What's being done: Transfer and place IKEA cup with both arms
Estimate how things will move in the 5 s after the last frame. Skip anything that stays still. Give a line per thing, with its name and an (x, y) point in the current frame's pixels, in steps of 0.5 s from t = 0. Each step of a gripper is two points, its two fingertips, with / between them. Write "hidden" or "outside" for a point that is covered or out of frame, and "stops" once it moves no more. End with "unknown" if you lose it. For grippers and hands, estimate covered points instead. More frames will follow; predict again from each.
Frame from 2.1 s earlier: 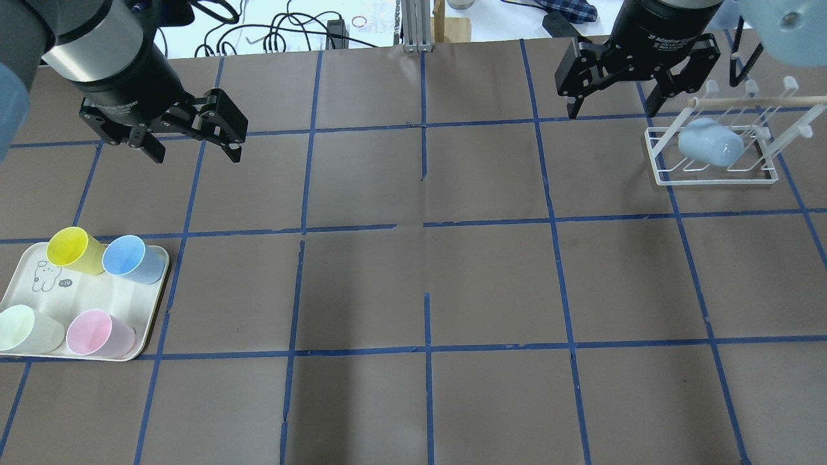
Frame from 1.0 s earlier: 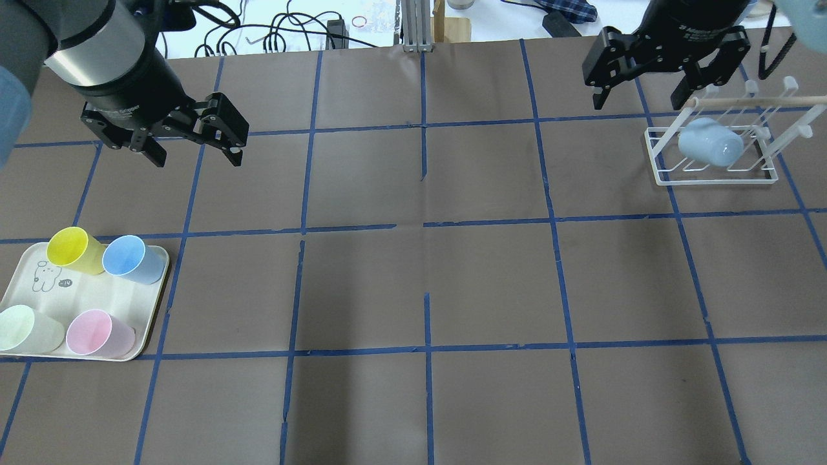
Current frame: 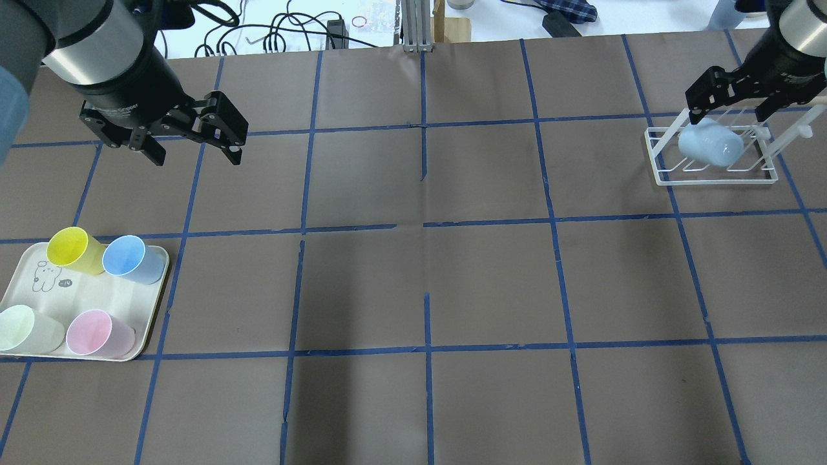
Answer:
light blue plastic cup: (711, 142) (711, 142) (710, 142) (709, 141) (708, 141) (712, 137) (726, 132) (740, 130) (684, 137) (602, 133) (552, 108)
robot's left gripper: (166, 160)/(236, 159) (166, 160)/(236, 159) (166, 160)/(236, 159) (166, 160)/(235, 159) (165, 160)/(235, 159) (165, 160)/(235, 159) (165, 159)/(235, 158) (166, 158)/(236, 157) (163, 177)/(232, 172) (140, 204)/(198, 191) (198, 203)/(231, 169)
robot's right gripper: (696, 117)/(757, 115) (717, 129)/(773, 125) (702, 137)/(753, 133) (694, 147)/(743, 144) (695, 149)/(740, 146) (701, 147)/(736, 144) (716, 136)/(754, 133) (730, 137)/(771, 134) (677, 144)/(714, 144) (594, 133)/(622, 146) (540, 88)/(556, 121)

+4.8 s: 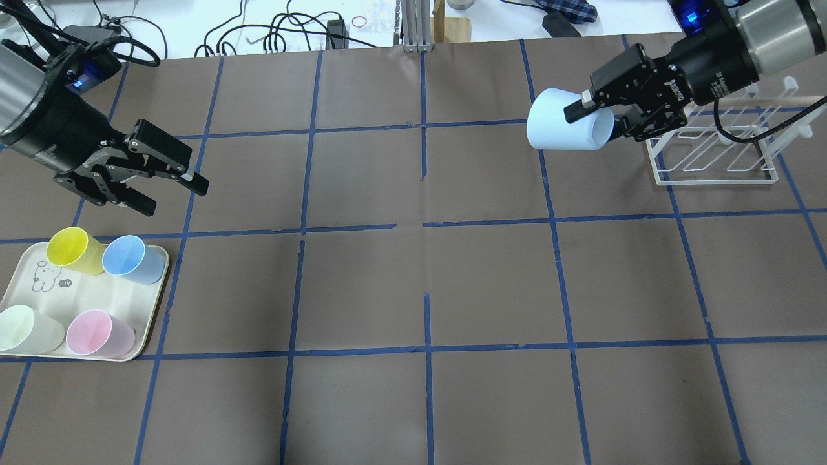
light blue plastic cup: (570, 121) (517, 82) (468, 111) (437, 131) (428, 132) stops
robot's left gripper: (171, 208)/(214, 184) (250, 182)/(261, 132) (320, 143)/(315, 81) (365, 138)/(358, 74) (387, 166)/(381, 104) (407, 182)/(400, 118) (411, 187)/(402, 122) (419, 191)/(411, 129) (430, 187)/(422, 128) (432, 164)/(429, 145) (431, 154)/(430, 151)
robot's right gripper: (557, 106)/(577, 132) (519, 62)/(528, 106) (474, 89)/(485, 138) (437, 116)/(454, 163) (430, 115)/(447, 160) (429, 114)/(447, 158) (429, 114)/(447, 159) (429, 116)/(447, 160) (430, 117)/(448, 161) (430, 116)/(448, 162) (423, 110)/(449, 172)

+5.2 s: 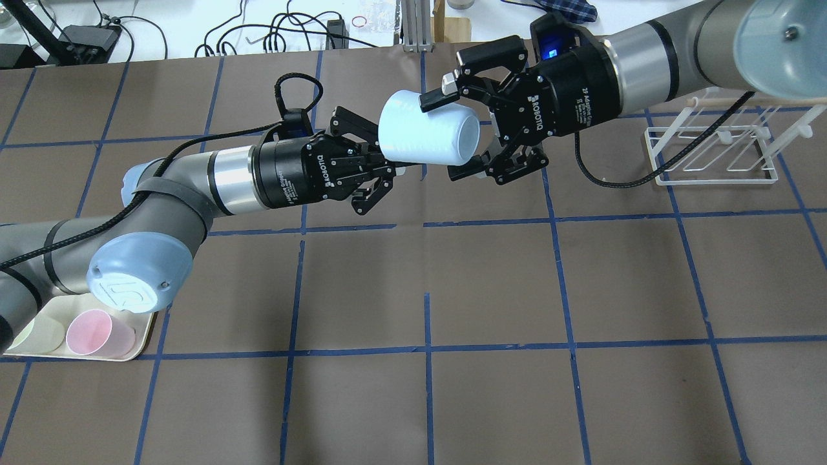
light blue plastic cup: (428, 129) (396, 139) (365, 148) (333, 157) (264, 185) (194, 211) (123, 229) (51, 248) (0, 261) hidden (9, 253)
robot's left gripper: (429, 153)/(429, 150) (407, 147)/(407, 144) (376, 138)/(375, 135) (330, 173)/(330, 171) (253, 202)/(254, 200) (160, 208)/(162, 207) (58, 211)/(60, 210) outside outside outside outside
robot's right gripper: (422, 107)/(448, 170) (431, 86)/(457, 151) (490, 80)/(512, 142) (520, 124)/(557, 171) (530, 164)/(581, 190) (548, 148)/(603, 166) (565, 123)/(622, 137) (579, 99)/(640, 110) (556, 89)/(621, 98) (549, 99)/(616, 106) (547, 96)/(614, 102)

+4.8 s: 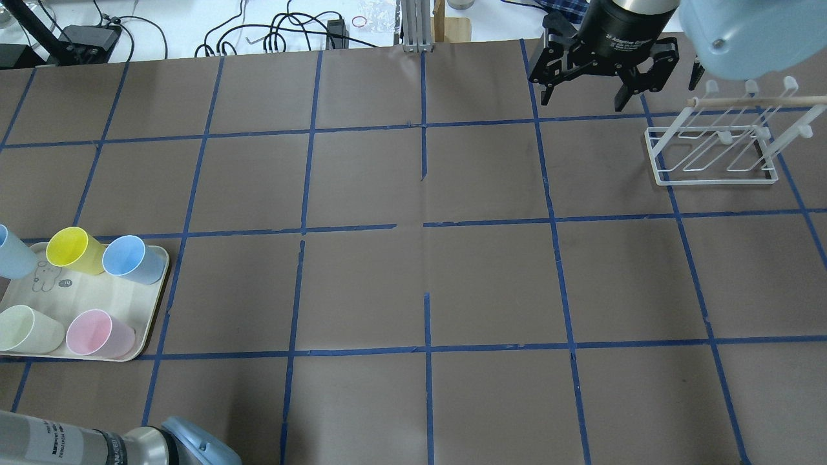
light blue plastic cup: (8, 252) (12, 255) (17, 258) stops
robot's left gripper: outside outside (0, 246)/(1, 246) (1, 245)/(8, 249) outside outside (10, 151)/(60, 147) (105, 149)/(170, 139) (159, 160)/(231, 154) (154, 159)/(225, 153) (146, 151)/(216, 143)

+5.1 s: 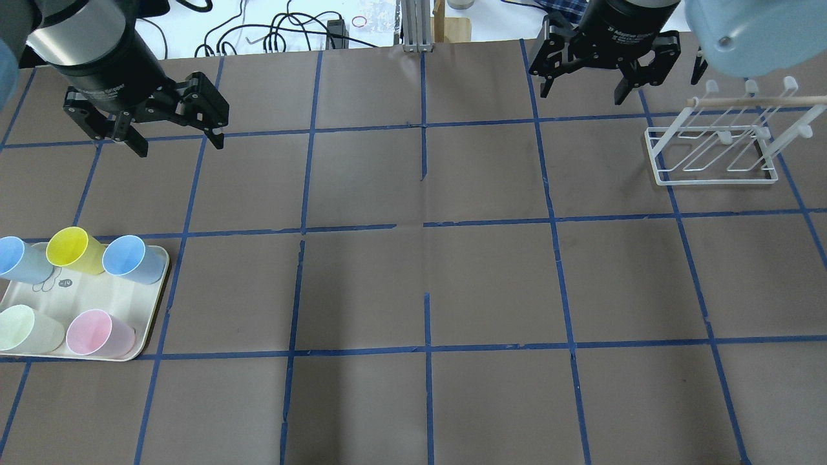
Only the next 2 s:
robot's left gripper: (148, 151)/(218, 144) (160, 151)/(229, 145) stops

